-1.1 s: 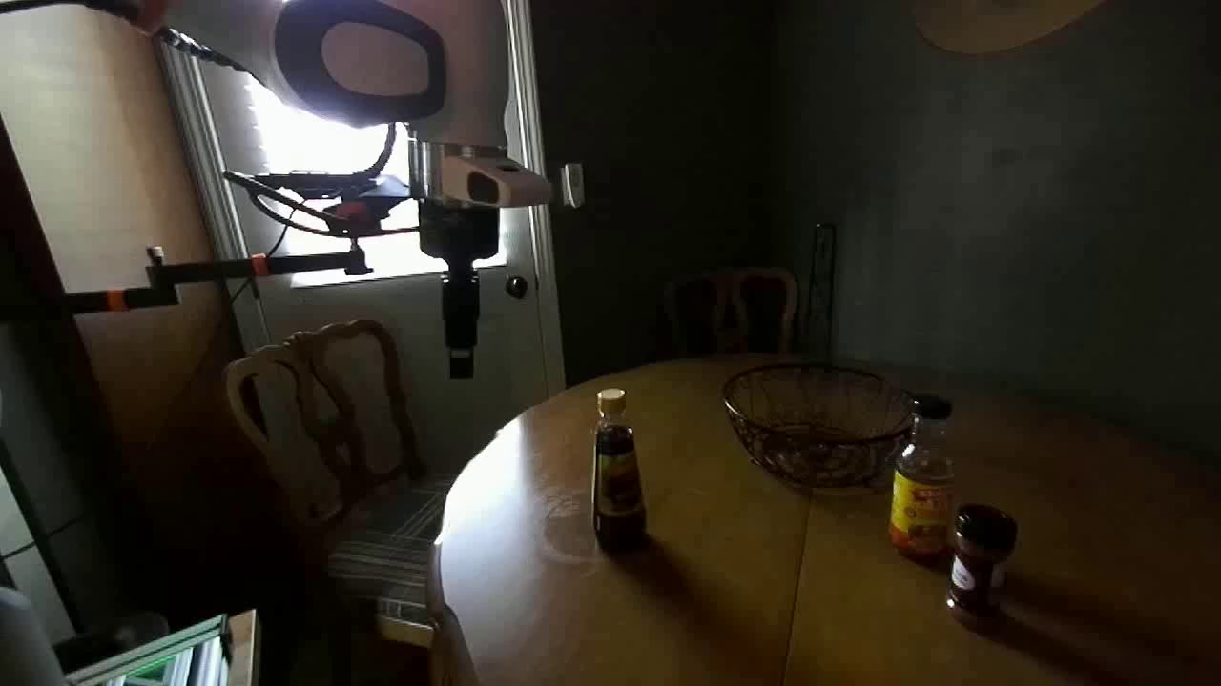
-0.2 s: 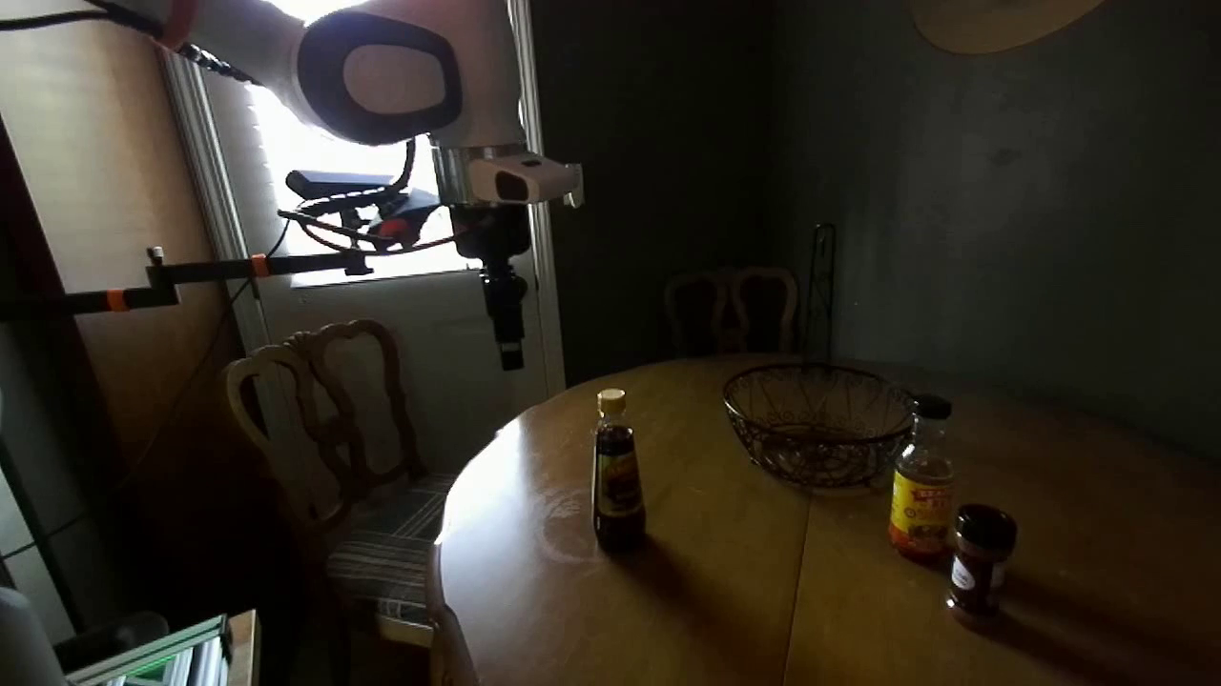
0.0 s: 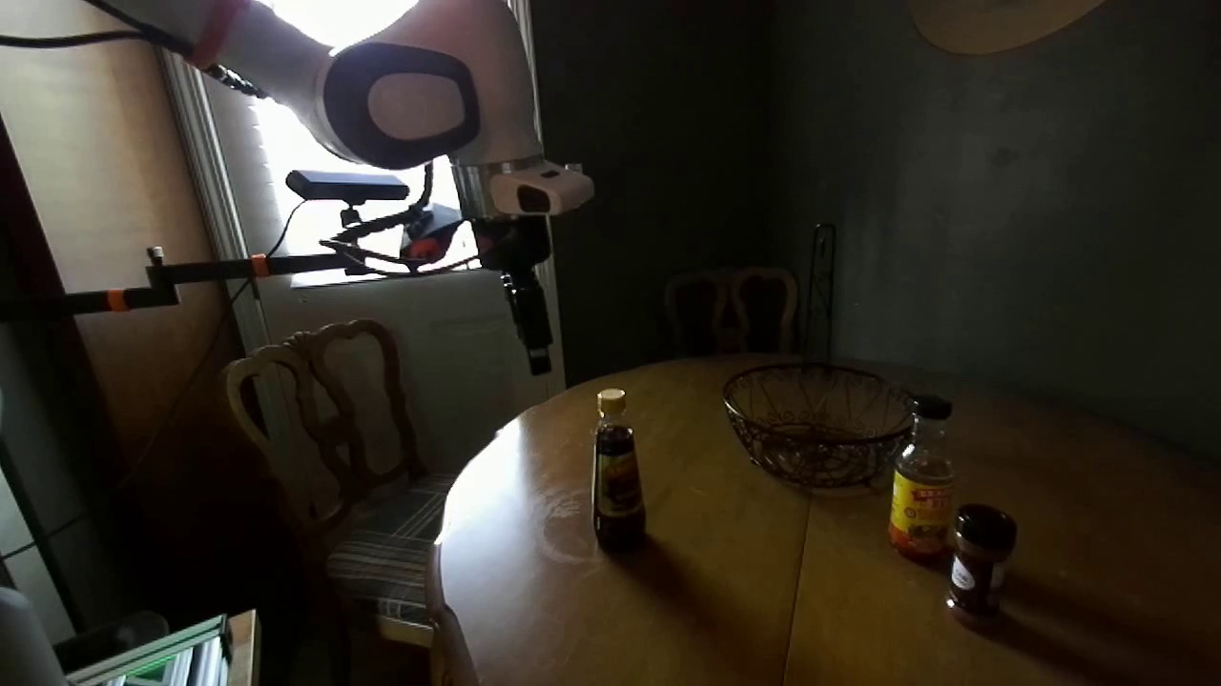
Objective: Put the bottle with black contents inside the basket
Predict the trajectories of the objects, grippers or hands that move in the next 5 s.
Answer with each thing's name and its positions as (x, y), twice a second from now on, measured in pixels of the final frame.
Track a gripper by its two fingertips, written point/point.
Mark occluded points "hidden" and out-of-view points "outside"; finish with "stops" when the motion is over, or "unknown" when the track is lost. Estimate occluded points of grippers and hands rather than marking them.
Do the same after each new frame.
dark sauce bottle with tan cap: (616, 478) (616, 478) (616, 478) (616, 478) (616, 478) (621, 444) (664, 373) (731, 340) (761, 346) (780, 368) (778, 393)
gripper: (544, 371)/(529, 339) (579, 398)/(560, 365) (608, 412)/(587, 385) (615, 419)/(601, 404) (621, 413)/(606, 401) (625, 381)/(613, 372) (665, 310)/(652, 304) (735, 277)/(720, 273) (775, 278)/(759, 273) (789, 311)/(773, 305) (789, 338)/(773, 332)

